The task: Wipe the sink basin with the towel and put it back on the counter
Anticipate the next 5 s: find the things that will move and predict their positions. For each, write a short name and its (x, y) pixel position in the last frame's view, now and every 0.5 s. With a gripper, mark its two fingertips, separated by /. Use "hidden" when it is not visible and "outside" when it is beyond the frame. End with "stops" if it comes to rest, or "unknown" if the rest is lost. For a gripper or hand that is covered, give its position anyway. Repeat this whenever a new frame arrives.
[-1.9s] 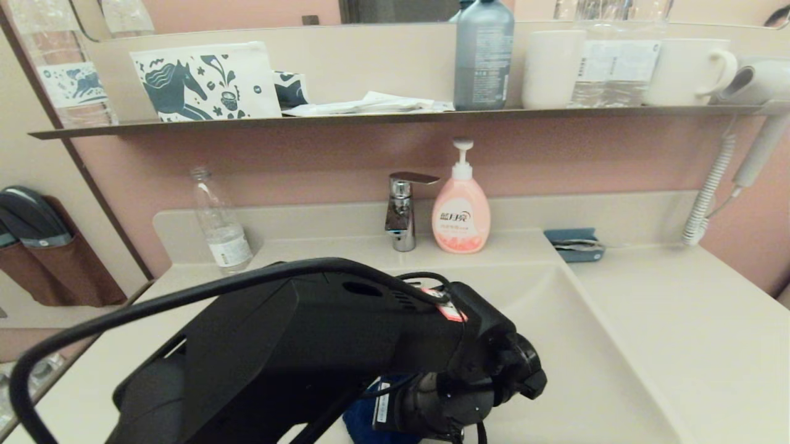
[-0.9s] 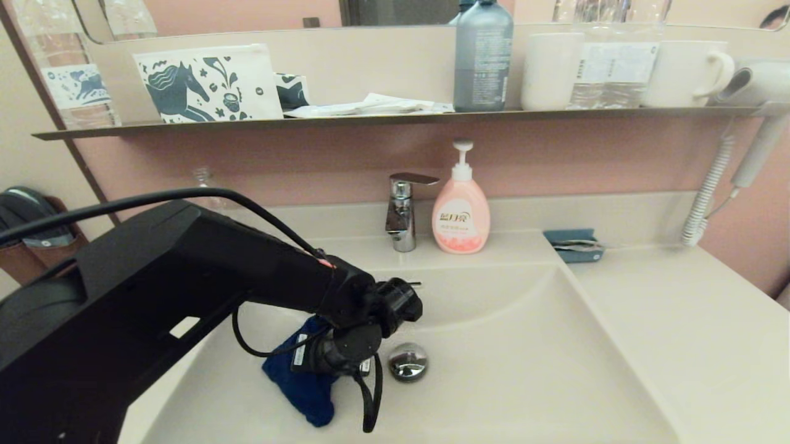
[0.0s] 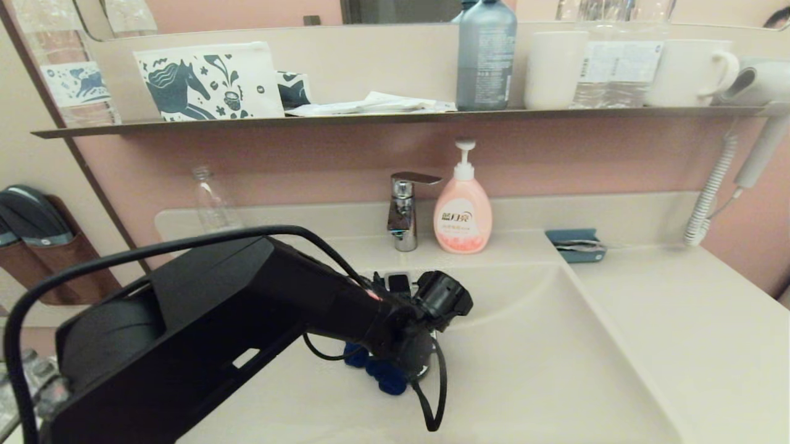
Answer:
blue towel: (383, 348) (419, 356) (445, 388) hidden (336, 405) (347, 380) (373, 355) (409, 339) (434, 353) (407, 396) (358, 373)
robot's left gripper: (398, 340)/(404, 340) (439, 334)/(446, 333) (463, 365)/(471, 365) (412, 419)/(420, 420) (333, 412)/(341, 414) (345, 352)/(352, 354) (384, 333)/(390, 334) (417, 332)/(424, 333) (436, 336)/(443, 337) (409, 385)/(416, 386) (334, 368)/(342, 369)

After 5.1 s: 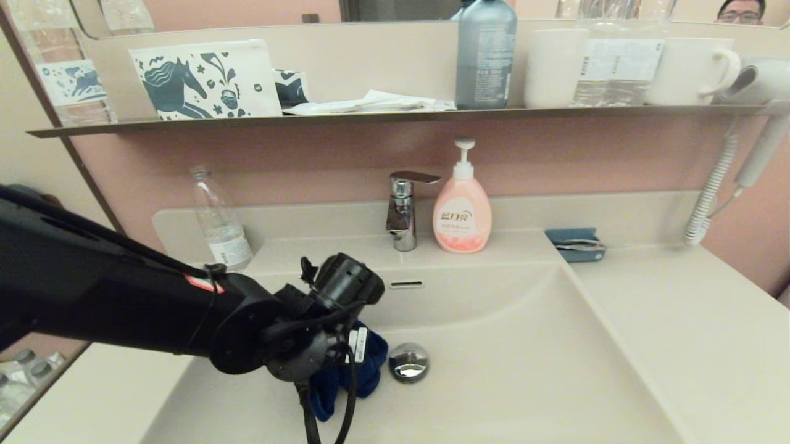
blue towel: (344, 368) (354, 351) (371, 338) (398, 337) (419, 343) (434, 356) (449, 369) (402, 387) (354, 405) (314, 367) (300, 353)
robot's left gripper: (330, 340)/(338, 341) (340, 308)/(346, 308) (363, 322)/(369, 322) (400, 330)/(406, 330) (440, 328)/(446, 329) (476, 326)/(483, 327) (450, 364)/(457, 366) (409, 404)/(416, 406) (356, 393)/(363, 395) (315, 344)/(322, 346) (276, 334)/(283, 335)

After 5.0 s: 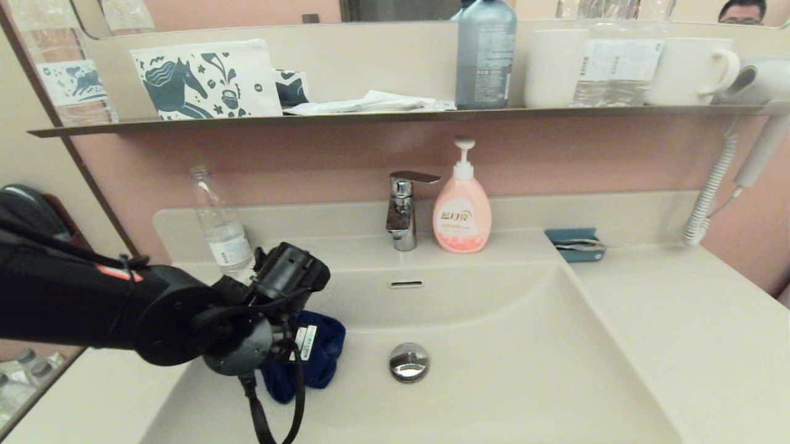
blue towel: (300, 353) (285, 322) (247, 316) (177, 302) (145, 307) (131, 323) (111, 351) (108, 362) (117, 359) (142, 345) (159, 323)
robot's left gripper: (276, 334)/(283, 335) (265, 301)/(273, 302) (224, 292)/(234, 294) (140, 275)/(152, 276) (82, 276)/(94, 277) (96, 304)/(107, 304) (72, 338)/(82, 339) (86, 373)/(95, 373) (108, 376)/(116, 376) (162, 359)/(170, 359) (187, 320)/(194, 320)

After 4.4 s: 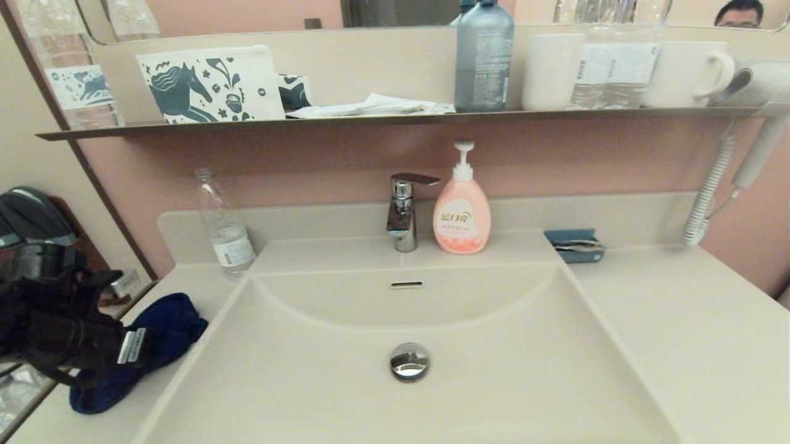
blue towel: (138, 349) (156, 327) (174, 305) (189, 287) (167, 312) (143, 345) (129, 370) (144, 352) (181, 306) (191, 290) (185, 298)
robot's left gripper: (152, 365)/(160, 365) (185, 329)/(191, 329) (196, 294)/(202, 294) (201, 286)/(207, 286) (174, 316)/(181, 316) (146, 366)/(154, 366) (123, 398)/(132, 398) (149, 356)/(156, 356) (193, 312)/(200, 312) (208, 295)/(213, 296) (184, 323)/(191, 323)

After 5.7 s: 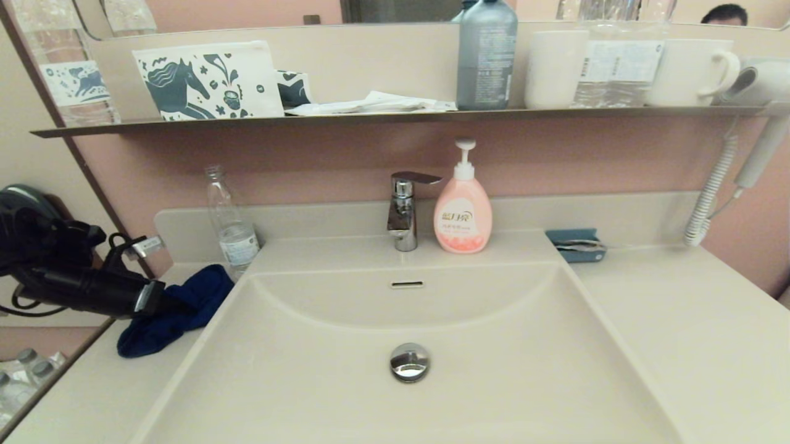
blue towel: (176, 311) (188, 308) (185, 316) (169, 331) (144, 357) (125, 378) (120, 385) (145, 359) (177, 319) (192, 298) (171, 315)
robot's left gripper: (194, 319)/(197, 319) (218, 317)/(220, 316) (217, 332)/(220, 331) (190, 357)/(192, 357) (157, 386)/(160, 386) (124, 416)/(128, 415) (130, 410)/(134, 409) (171, 362)/(175, 362) (198, 320)/(201, 319) (207, 300)/(210, 299) (181, 330)/(185, 329)

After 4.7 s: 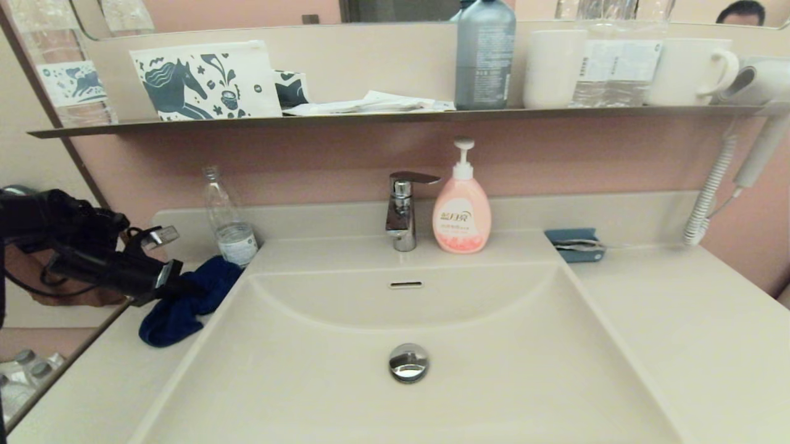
blue towel: (190, 298) (155, 330) (121, 357) (106, 366) (106, 356) (116, 329) (160, 289) (170, 305) stops
robot's left gripper: (203, 310)/(207, 309) (159, 345)/(164, 342) (105, 377)/(111, 374) (82, 395)/(90, 393) (90, 350)/(98, 349) (94, 316)/(102, 315) (138, 273)/(146, 272) (141, 271)/(178, 272) (112, 275)/(167, 275) (99, 291)/(104, 291) (116, 310)/(117, 310)

